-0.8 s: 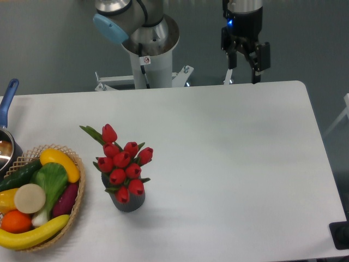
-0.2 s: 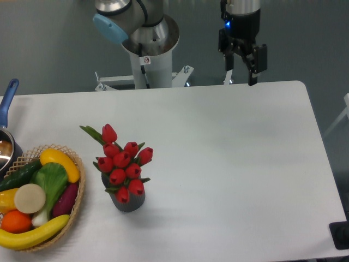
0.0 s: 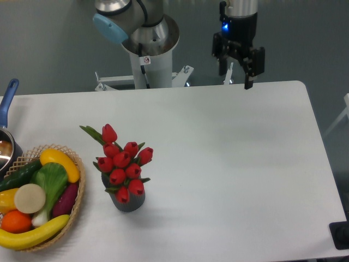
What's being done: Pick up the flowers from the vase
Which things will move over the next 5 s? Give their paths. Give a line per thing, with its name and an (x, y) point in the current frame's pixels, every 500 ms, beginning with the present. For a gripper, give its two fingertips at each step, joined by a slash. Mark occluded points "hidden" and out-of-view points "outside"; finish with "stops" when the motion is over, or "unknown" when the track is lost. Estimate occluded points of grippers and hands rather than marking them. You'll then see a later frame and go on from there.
red tulip bouquet: (121, 164) (121, 164) (121, 164) (121, 164) (121, 164) (121, 164) (121, 164) (121, 164) (119, 165) (117, 166) (116, 159)
gripper: (247, 87)/(224, 74) (232, 102)/(202, 90) (199, 132)/(172, 114) (176, 152)/(151, 129) (153, 167)/(131, 141) (143, 174)/(123, 147) (138, 182)/(119, 154) (129, 188)/(111, 160) (122, 187)/(110, 168) (119, 183)/(111, 171) (117, 178)/(110, 167)

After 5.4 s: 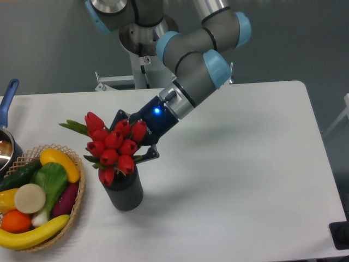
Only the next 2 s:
red tulip bouquet: (112, 147) (115, 142) (118, 136) (132, 122) (149, 108)
gripper: (112, 165)/(103, 154) (111, 160)/(102, 149) (120, 159)/(110, 147) (122, 143)/(110, 132) (147, 134)/(134, 124)

